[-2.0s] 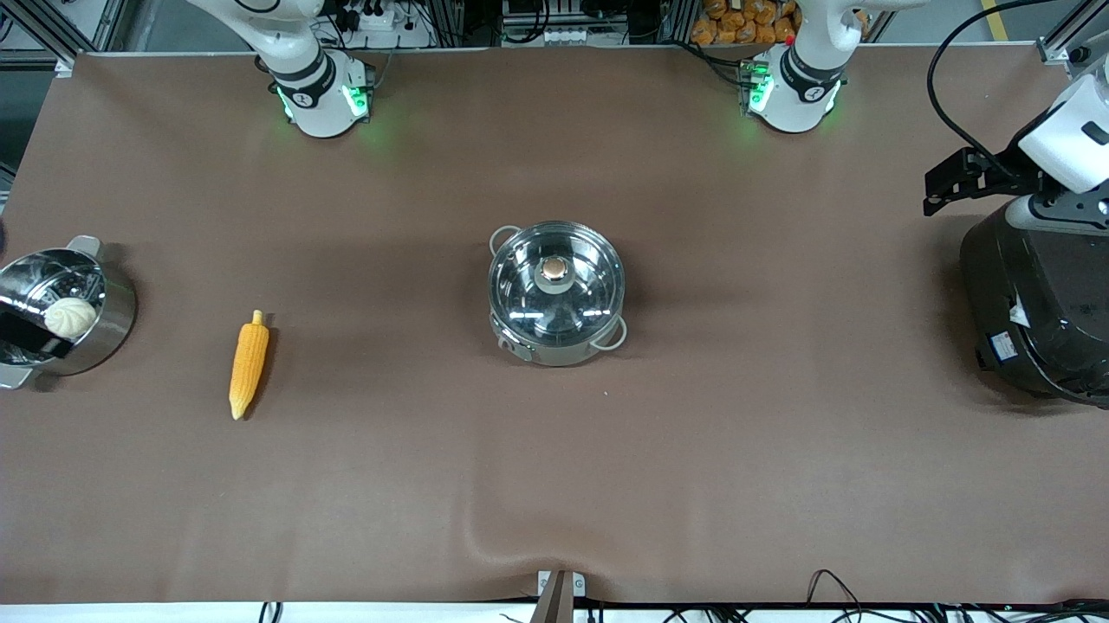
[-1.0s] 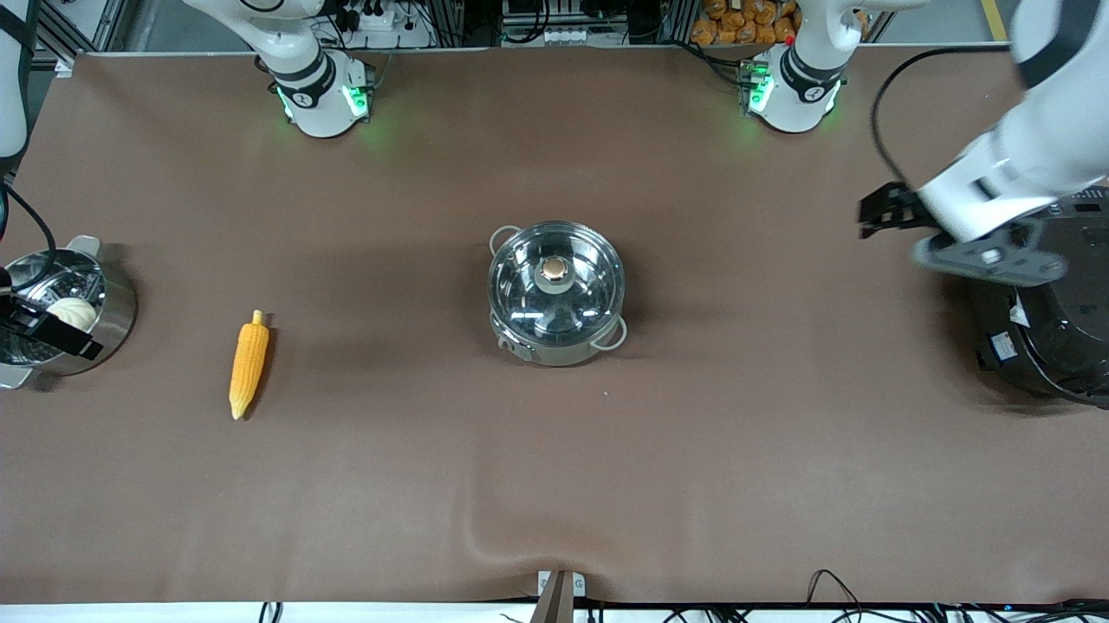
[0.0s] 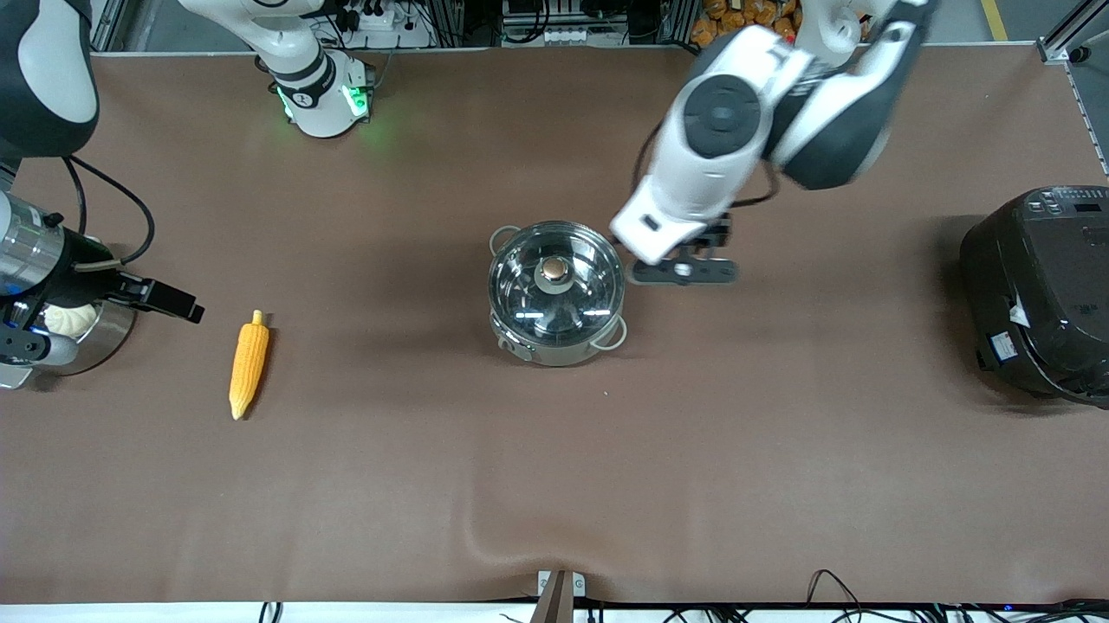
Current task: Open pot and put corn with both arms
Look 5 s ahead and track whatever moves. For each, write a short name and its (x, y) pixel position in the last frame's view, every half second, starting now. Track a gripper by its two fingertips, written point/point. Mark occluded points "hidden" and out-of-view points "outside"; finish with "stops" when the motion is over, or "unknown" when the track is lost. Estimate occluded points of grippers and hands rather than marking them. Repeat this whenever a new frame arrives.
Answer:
yellow corn cob: (250, 363) (250, 363) (250, 363) (250, 363) (250, 363) (250, 363) (251, 363) (252, 363) (271, 351) (290, 338) (349, 309)
glass pot lid: (556, 282) (556, 282) (556, 282) (556, 282) (556, 282) (556, 283) (555, 284) (556, 286) (587, 305) (619, 323) (666, 344)
robot's left gripper: (633, 247)/(693, 248) (557, 244)/(612, 242) (531, 254)/(582, 251) (526, 253)/(576, 251) (522, 259)/(573, 261) (530, 271)/(579, 274) (531, 272)/(570, 272) (534, 273)/(567, 273) (534, 273)/(561, 272) (554, 279)/(582, 276) (684, 357)/(710, 343)
robot's right gripper: (139, 303)/(198, 316) (115, 312)/(176, 318) (168, 353)/(222, 357) (217, 359)/(266, 357) (188, 365)/(234, 363) (203, 368)/(248, 365) (231, 372)/(275, 367) (236, 374)/(262, 370) (234, 383)/(251, 380) (247, 362)/(267, 360) (352, 321)/(373, 321)

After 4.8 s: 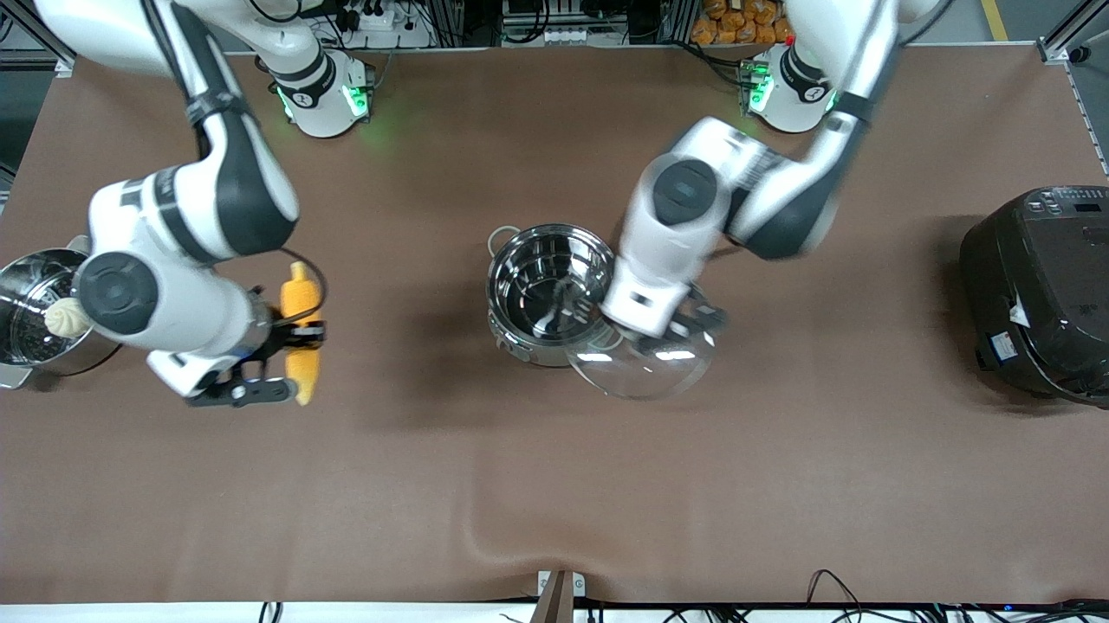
yellow corn cob: (302, 331) (419, 277) (522, 238) (550, 252) (558, 275) stops
glass pot lid: (638, 334) (709, 359) (755, 377) (751, 374) stops
robot's left gripper: (622, 324)/(649, 314) (754, 383)/(776, 365) (749, 383)/(769, 366) (746, 387)/(764, 370) (748, 375)/(766, 358) (744, 374)/(762, 358) (736, 376)/(764, 351) (744, 373)/(783, 346) (796, 339)/(850, 321) (871, 264)/(940, 259) (928, 221)/(1005, 226)
robot's right gripper: (294, 343)/(315, 342) (427, 283)/(447, 285) (517, 240)/(536, 243) (545, 265)/(563, 268) (549, 284)/(568, 287) (537, 278)/(586, 288) (414, 240)/(476, 253) (167, 216)/(238, 224) (31, 243)/(101, 245) (29, 230)/(101, 233) (25, 209)/(98, 212)

